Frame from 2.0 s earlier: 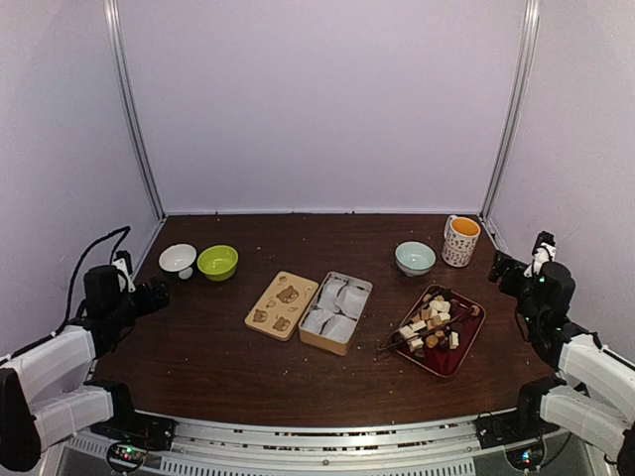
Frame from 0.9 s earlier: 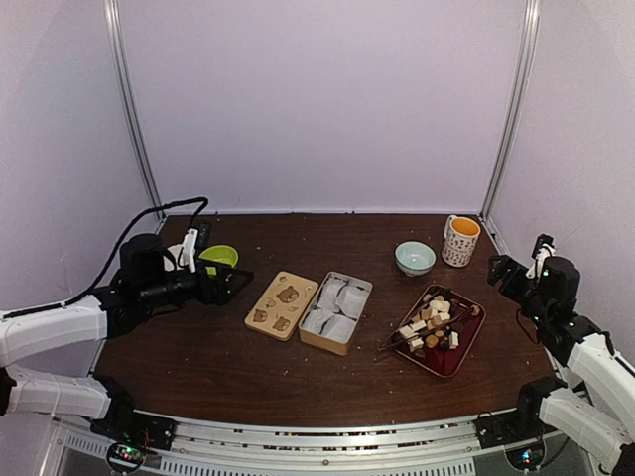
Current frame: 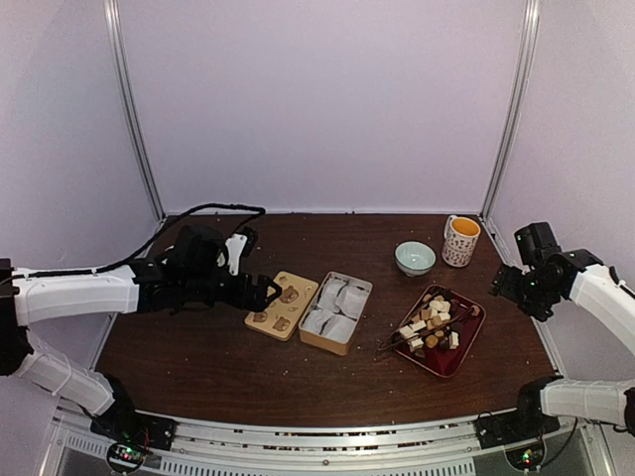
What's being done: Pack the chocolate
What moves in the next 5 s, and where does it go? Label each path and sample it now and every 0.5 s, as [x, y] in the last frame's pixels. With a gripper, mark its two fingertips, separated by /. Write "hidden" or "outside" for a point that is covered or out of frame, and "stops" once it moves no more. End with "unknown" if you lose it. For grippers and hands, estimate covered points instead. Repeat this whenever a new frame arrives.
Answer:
tan tin lid with bear pictures: [282, 305] [282, 305] [282, 305] [282, 305] [282, 306] [282, 306] [264, 298] [254, 293] stops
robot's left gripper: [250, 282]/[281, 292] [248, 299]/[283, 311] [255, 301]/[289, 315] [273, 296]/[292, 304] [293, 311]/[294, 311] [306, 316]/[306, 316] [298, 303]/[299, 303] [284, 294]/[297, 296] [312, 279]/[327, 283] [310, 297]/[317, 300] [311, 304]/[311, 304]
robot's right gripper: [494, 288]/[529, 306] [483, 291]/[518, 308] stops

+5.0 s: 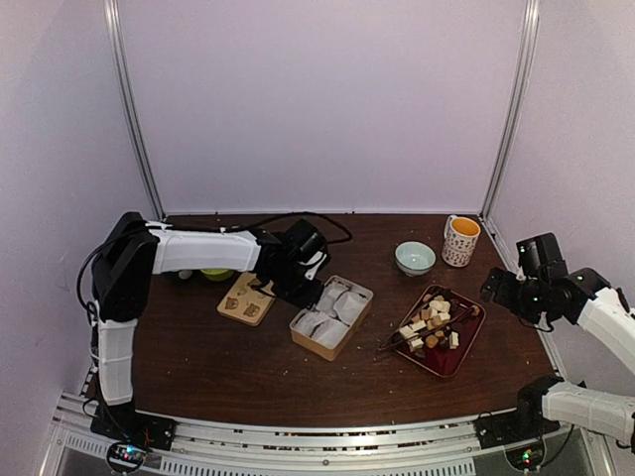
tin box with white paper liners: [331, 317] [324, 328] [336, 332] stops
robot's left gripper: [311, 304]/[311, 304] [301, 319]/[301, 319] [301, 330]/[320, 329] [256, 295]/[275, 293] [181, 282]/[219, 287] [170, 277]/[208, 289] [167, 275]/[205, 286] stops
robot's right gripper: [482, 287]/[516, 304] [477, 289]/[511, 306] [459, 304]/[493, 322] [427, 308]/[461, 333] [399, 305]/[435, 330] [402, 314]/[437, 337] [401, 315]/[435, 339] [404, 316]/[429, 335] [402, 317]/[430, 338] [407, 322]/[426, 337] [410, 317]/[428, 331]

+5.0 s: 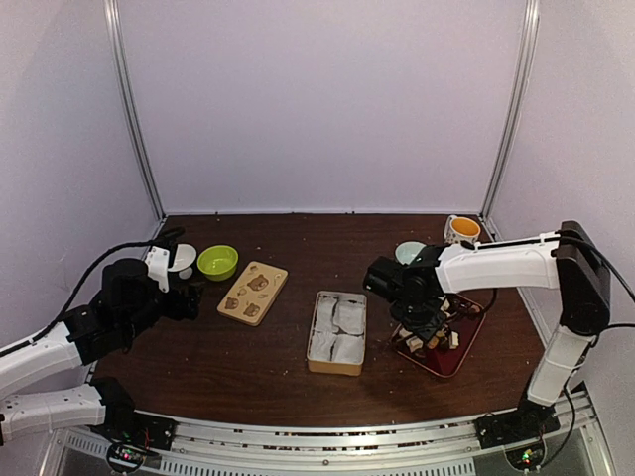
metal tongs: [425, 326] [433, 319] [445, 314] [460, 308] [463, 295] [446, 280] [420, 273] [392, 262] [363, 250] [347, 234] [337, 230]
robot's left gripper: [166, 274]/[204, 285] [166, 273]/[204, 285] [171, 275]/[208, 289] [173, 276]/[209, 291] [173, 277]/[210, 291] [177, 278]/[213, 293] [195, 270]/[226, 280] [215, 268]/[242, 273] [279, 246]/[286, 239] [305, 219]/[307, 213] [307, 206]/[307, 203]
robot's right gripper: [410, 317]/[428, 331] [418, 314]/[435, 329] [427, 309]/[444, 323] [444, 310]/[456, 321] [454, 298]/[468, 308] [437, 278]/[447, 280] [419, 278]/[425, 277] [402, 284]/[407, 282] [376, 263]/[380, 261] [363, 238]/[365, 237] [350, 244]/[352, 244]

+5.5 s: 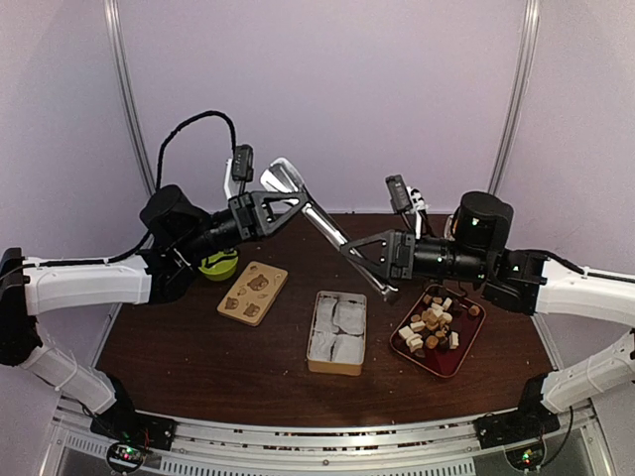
metal tongs: [326, 226] [326, 229] [327, 230] [330, 234] [328, 234] [330, 235] [358, 236] [412, 259] [445, 303] [457, 317] [462, 328]
robot's left gripper: [307, 198]/[306, 198] [308, 201]/[307, 200] [308, 198]/[307, 198] [311, 201]/[309, 200] [311, 201]/[310, 200] [311, 200]/[311, 198] [297, 212]/[299, 207] [232, 228]/[254, 237] [212, 244]/[240, 260] [207, 250]/[236, 267] [204, 248]/[233, 265]
robot's right gripper: [341, 250]/[344, 249] [335, 260]/[339, 258] [335, 267]/[340, 263] [341, 263]/[343, 262] [340, 265]/[343, 262] [338, 268]/[339, 267] [357, 264]/[358, 264] [423, 287]/[425, 286] [448, 322]/[456, 320] [454, 335]/[466, 333] [463, 343]/[475, 342]

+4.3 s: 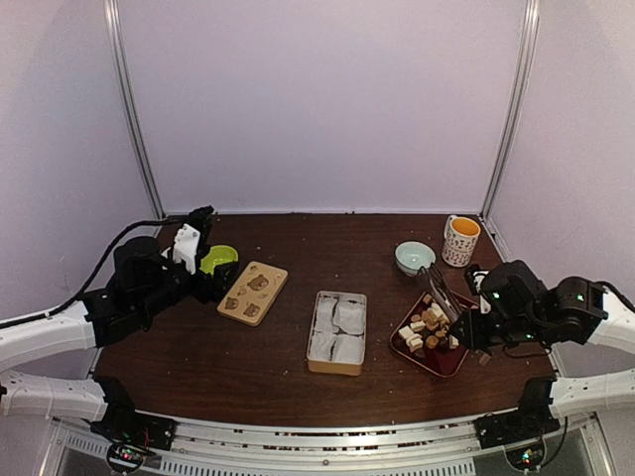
metal tongs: [452, 312] [461, 322] [463, 334] [464, 336] [464, 338] [465, 338] [466, 339] [469, 343] [471, 346] [474, 343] [467, 333]
robot's right gripper: [452, 329]/[463, 328] [460, 340]/[473, 339] [461, 349]/[472, 349] [463, 354]/[474, 354] [463, 355]/[474, 354] [463, 356]/[475, 355] [464, 356]/[475, 355] [467, 358]/[478, 358] [472, 365]/[484, 364] [474, 365]/[481, 365] [476, 350]/[481, 350]

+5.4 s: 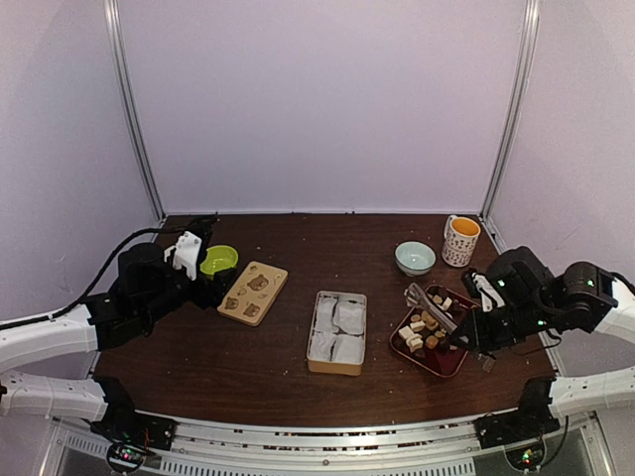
metal tongs: [447, 324] [403, 320] [391, 320] [391, 319] [393, 317] [410, 311] [442, 325] [456, 335] [460, 340] stops
white chocolate piece: [412, 299] [364, 301] [353, 303] [356, 309] [356, 314] stops
robot's right gripper: [451, 340]/[455, 340] [400, 332]/[404, 331] [394, 336]/[397, 335] [393, 335]/[402, 334] [393, 333]/[403, 331] [411, 325]/[422, 322] [446, 344]/[459, 341] [462, 358]/[476, 355] [461, 360]/[474, 356] [459, 359]/[470, 356] [458, 354]/[466, 352]

